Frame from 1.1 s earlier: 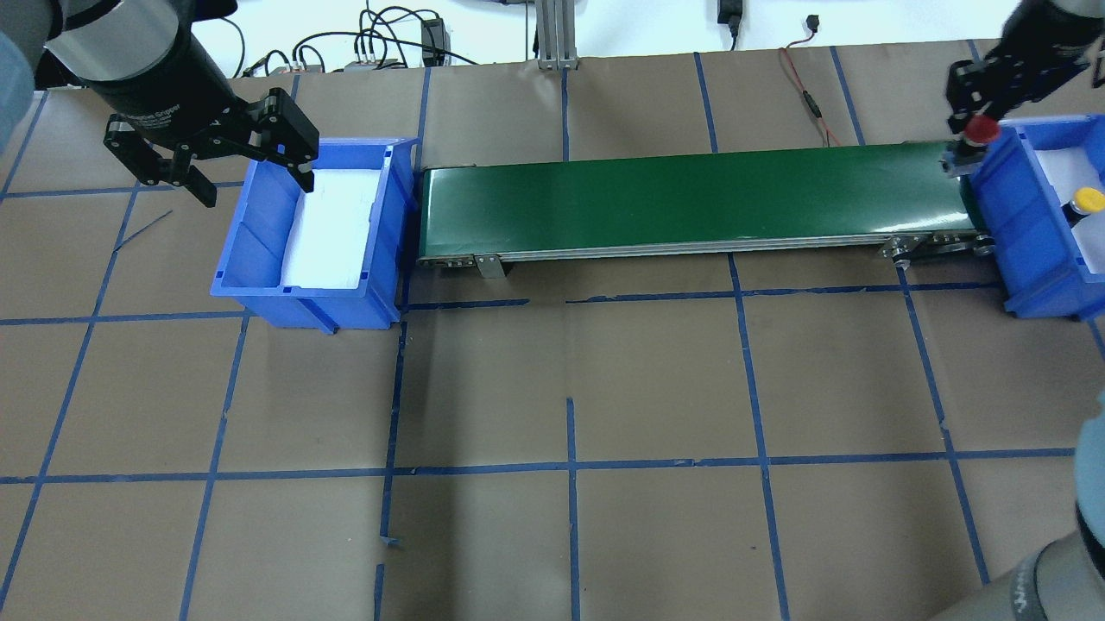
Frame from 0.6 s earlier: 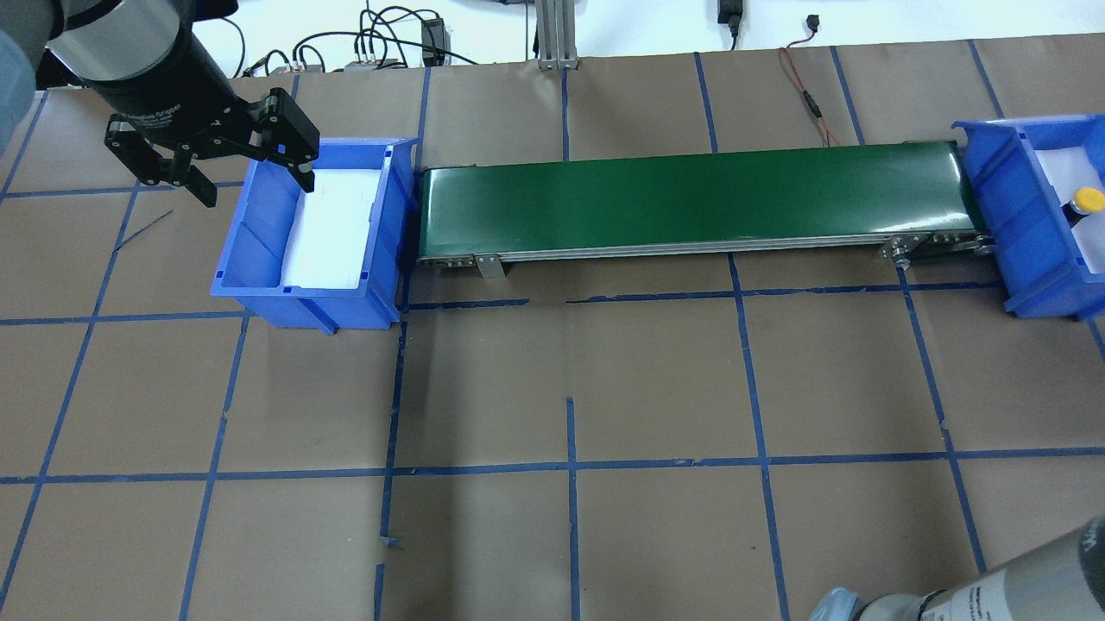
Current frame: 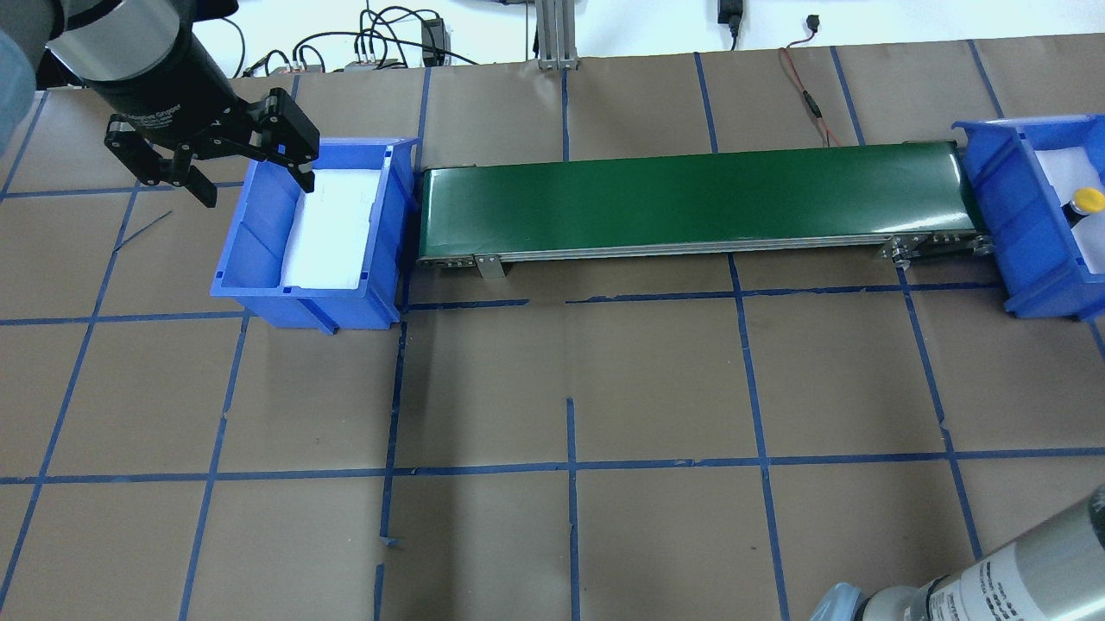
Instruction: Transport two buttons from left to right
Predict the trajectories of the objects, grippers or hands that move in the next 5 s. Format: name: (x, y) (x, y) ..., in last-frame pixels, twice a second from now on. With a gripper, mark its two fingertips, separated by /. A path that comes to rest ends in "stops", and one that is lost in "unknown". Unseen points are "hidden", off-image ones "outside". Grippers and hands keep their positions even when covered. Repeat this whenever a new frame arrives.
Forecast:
red push button: hidden hidden hidden (1103, 162) (1101, 162) (1091, 164) (1078, 166) stops
robot's right gripper: outside outside outside outside outside (1099, 137)/outside (1077, 148)/(1099, 141) (1069, 154)/(1090, 147) (1062, 160)/(1083, 154) (1061, 160)/(1081, 154) (1053, 150)/(1100, 135)

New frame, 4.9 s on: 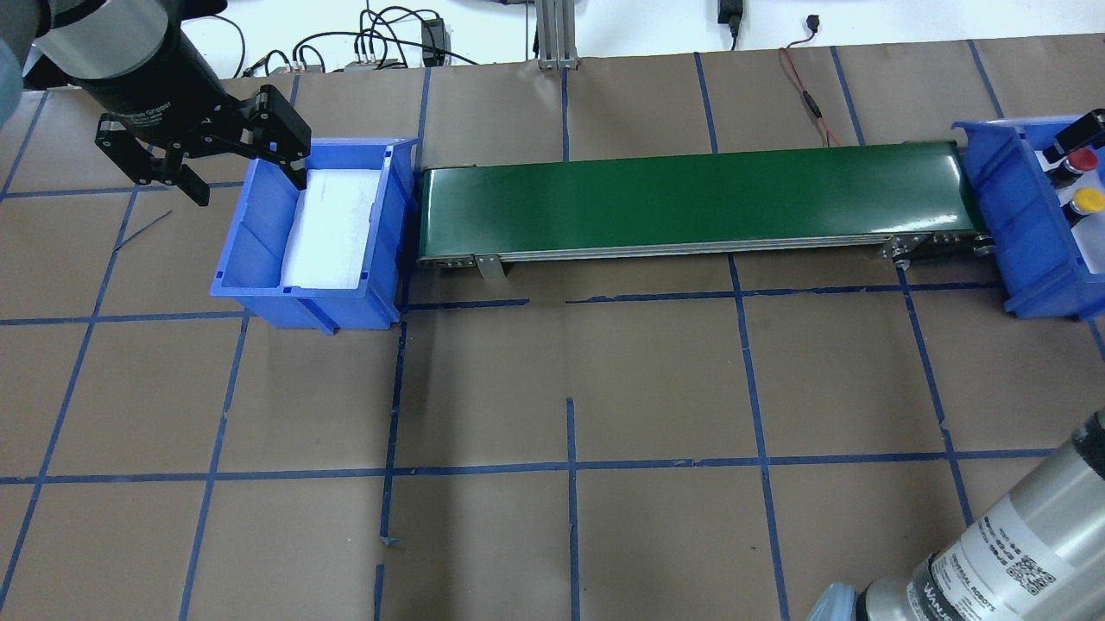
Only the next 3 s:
robot's right gripper: (1053, 154)/(1095, 142) (1055, 116)/outside (1036, 111)/(1092, 91) (1016, 128)/(1068, 111) (991, 131)/(1040, 116) (1004, 106)/(1059, 86) (995, 88)/(1066, 64)

